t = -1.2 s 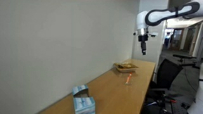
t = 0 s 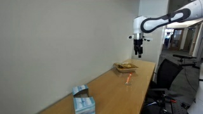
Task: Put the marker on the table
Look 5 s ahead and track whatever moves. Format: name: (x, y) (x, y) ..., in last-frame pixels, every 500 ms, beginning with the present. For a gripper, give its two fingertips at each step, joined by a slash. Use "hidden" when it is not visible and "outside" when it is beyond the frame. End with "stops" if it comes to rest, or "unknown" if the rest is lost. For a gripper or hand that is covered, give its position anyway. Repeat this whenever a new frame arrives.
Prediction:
gripper: (136, 55)/(139, 58) (131, 63)/(137, 66) (131, 68)/(137, 70) (130, 71)/(136, 73) (130, 74)/(133, 75) (129, 75)/(132, 76) (128, 74)/(130, 75) (128, 75)/(130, 76) (128, 75)/(130, 76) (126, 75)/(131, 77) (129, 77)/(131, 78)

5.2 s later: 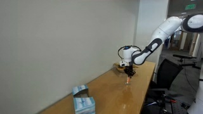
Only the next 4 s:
orange marker: (128, 79) (128, 77) (129, 73) (127, 69) (122, 68) (115, 75) (113, 79) (113, 83) (113, 83)
gripper: (129, 77)/(130, 78) (129, 76)/(130, 77) (128, 72)/(129, 73) (129, 67)/(130, 68) (123, 67)/(124, 68) (116, 74)/(117, 75) (113, 77)/(114, 78) (112, 75)/(116, 77) (117, 70)/(123, 72)

